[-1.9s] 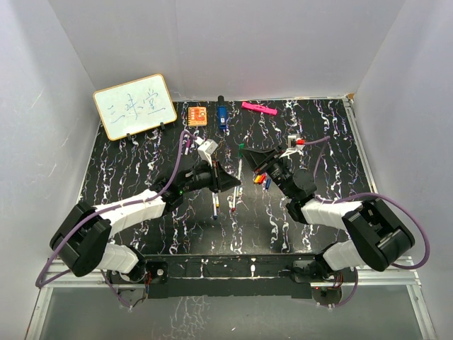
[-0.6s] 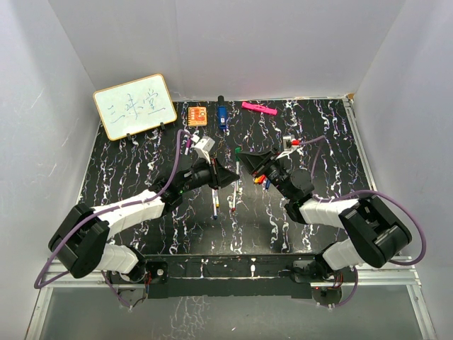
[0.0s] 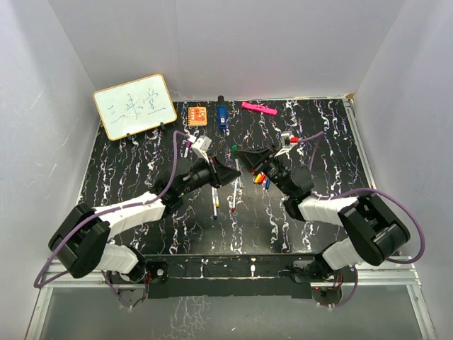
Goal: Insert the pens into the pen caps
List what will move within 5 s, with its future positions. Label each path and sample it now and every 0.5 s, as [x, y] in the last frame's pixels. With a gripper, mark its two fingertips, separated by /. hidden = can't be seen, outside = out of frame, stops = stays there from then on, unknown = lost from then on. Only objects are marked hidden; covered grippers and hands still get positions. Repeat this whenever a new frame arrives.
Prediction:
white pen with green tip: [239, 170] [236, 168] [234, 166] [218, 162] [203, 157] [196, 153] [193, 155] [191, 155] [190, 155] [190, 155] hidden
green pen cap: [235, 150] [233, 149] [229, 147] [216, 144] [203, 141] hidden hidden hidden hidden hidden hidden
robot's left gripper: [239, 171]/[240, 171] [237, 168]/[237, 168] [234, 166]/[235, 167] [223, 167]/[224, 167] [205, 166]/[206, 166] [195, 157]/[196, 157] [193, 155]/[194, 155] [191, 156]/[193, 157] [190, 152]/[193, 152] [190, 150]/[193, 150] [203, 183]/[209, 184]
robot's right gripper: [234, 151]/[236, 150] [232, 150]/[233, 149] [229, 150]/[230, 149] [221, 146]/[223, 145] [227, 130]/[248, 126] [234, 135]/[257, 133] [236, 138]/[259, 137] [237, 139]/[260, 138] [237, 141]/[260, 140] [249, 135]/[266, 137] [254, 133]/[272, 136]

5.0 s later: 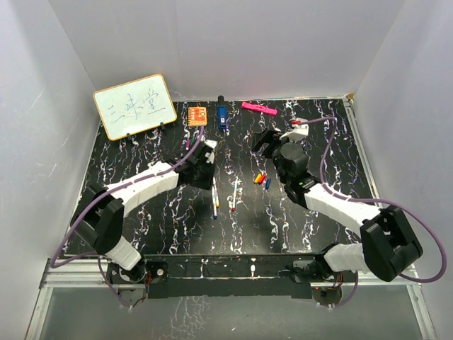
white pen with blue tip: [214, 203] [214, 203] [214, 203] [214, 203] [209, 202] [204, 200] [205, 199] [204, 199] [204, 199] [202, 201] [197, 203]
robot's left gripper: [205, 185]/[211, 186] [210, 202]/[219, 204] [209, 206]/[218, 209] [208, 208]/[217, 210] [200, 203]/[209, 205] [201, 199]/[209, 201] [202, 199]/[206, 200] [202, 200]/[206, 201] [202, 201]/[203, 202] [202, 201]/[203, 201] [196, 205]/[197, 205]
robot's right gripper: [254, 133]/[273, 136] [258, 138]/[277, 142] [259, 137]/[278, 142] [260, 136]/[279, 142] [260, 137]/[279, 142] [260, 138]/[280, 143] [261, 137]/[281, 143] [262, 137]/[282, 143] [262, 137]/[282, 143] [273, 148]/[286, 153] [273, 172]/[283, 174]

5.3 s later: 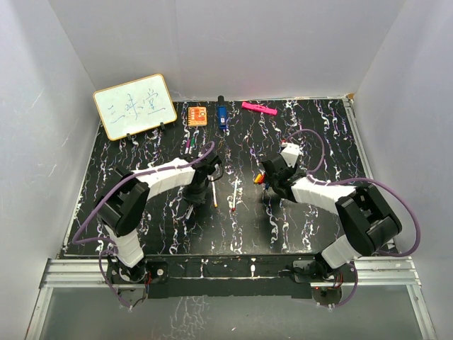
white pen with blue tip: [194, 203] [195, 193] [197, 189] [199, 186] [201, 182] [202, 181] [206, 181] [214, 182] [223, 181] [229, 179] [234, 177]
blue pen cap: [268, 183] hidden hidden hidden hidden hidden hidden hidden hidden hidden [241, 145]
robot's left gripper: [192, 205]/[193, 205] [194, 193]/[196, 193] [196, 189]/[197, 190] [198, 186]/[199, 187] [201, 181]/[202, 182] [200, 180]/[201, 181] [205, 180]/[207, 180] [215, 184]/[216, 185] [228, 180]/[229, 181] [236, 179]/[237, 179] [237, 178]/[238, 178]
robot's right gripper: [271, 176]/[282, 179] [268, 178]/[278, 181] [267, 180]/[276, 182] [268, 181]/[276, 182] [268, 182]/[274, 183] [266, 182]/[268, 183] [268, 186]/[270, 186] [269, 165]/[271, 166] [248, 145]/[250, 145] [239, 146]/[241, 146] [241, 143]/[243, 143]

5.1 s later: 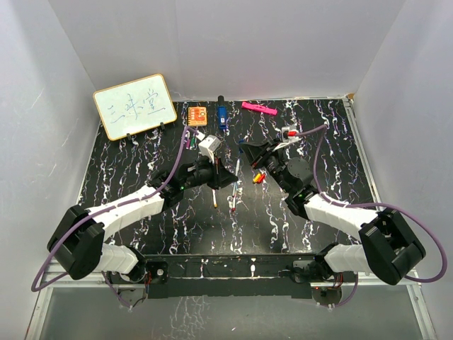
white pen with blue tip: [236, 176] [236, 176] [236, 175] [236, 174] [236, 172] [237, 169] [236, 169] [233, 168] [227, 166] [216, 162] [206, 158]
blue pen cap: [241, 145] [239, 147] [239, 149] [238, 151] [238, 153] [238, 150] [235, 151] [232, 150] [229, 147] [219, 144] [209, 141]
robot's left gripper: [237, 178]/[238, 178] [237, 178]/[238, 178] [237, 177]/[238, 178] [238, 177]/[239, 177] [237, 171]/[238, 171] [238, 167]/[239, 167] [236, 167]/[237, 167] [233, 164]/[234, 164] [229, 163]/[230, 163] [213, 153]/[215, 154] [208, 157]/[209, 157]
robot's right gripper: [241, 143]/[243, 142] [239, 146]/[240, 146] [239, 147]/[241, 147] [238, 148]/[240, 148] [237, 151]/[239, 151] [237, 149]/[239, 149] [234, 150]/[236, 150] [231, 150]/[233, 149] [228, 149]/[230, 149] [228, 147]/[239, 145] [241, 132]/[265, 132]

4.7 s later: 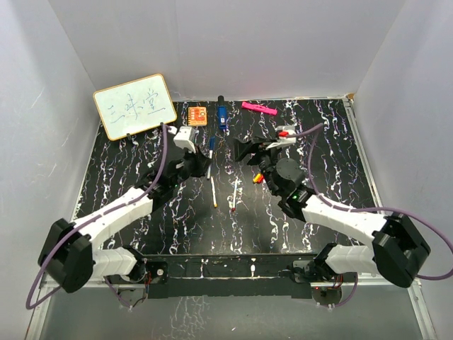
white pen with blue tip: [210, 161] [203, 156] [200, 155] [197, 154] stops
blue pen cap: [212, 143] [206, 140] hidden hidden hidden hidden [197, 142] stops
robot's left gripper: [210, 159]/[211, 159] [203, 156]/[204, 156] [199, 151]/[201, 151] [196, 152]/[199, 152] [195, 150]/[198, 150] [195, 151]/[198, 151] [206, 183]/[211, 184] [209, 192]/[217, 193] [207, 193]/[214, 195] stops
robot's right gripper: [234, 137]/[254, 136] [243, 134]/[267, 135] [247, 137]/[270, 138] [247, 138]/[271, 139] [245, 139]/[271, 141] [251, 140]/[270, 143] [262, 140]/[273, 143] [258, 143]/[275, 147] [258, 143]/[275, 147] [260, 143]/[276, 147] [259, 160]/[271, 164]

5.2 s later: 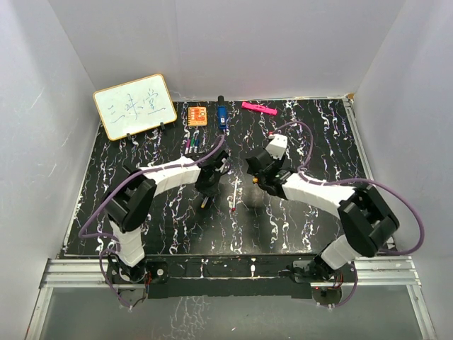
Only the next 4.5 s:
white pen with yellow tip: [210, 193] [202, 189] [200, 189] [200, 188] [200, 188] [200, 187] [200, 187] [201, 185] [202, 184] [204, 183]
robot's left gripper: [208, 194]/[209, 195] [202, 187]/[204, 187] [200, 189]/[201, 189] [199, 189]/[200, 189] [199, 188]/[200, 188] [199, 188]/[200, 188] [199, 188]/[200, 188] [200, 187]/[201, 187] stops
robot's right gripper: [256, 164]/[268, 168] [249, 165]/[260, 168] [251, 169]/[262, 172] [252, 170]/[263, 172] [251, 171]/[261, 174] [251, 172]/[260, 174] [251, 175]/[260, 178] [253, 177]/[259, 179] stops

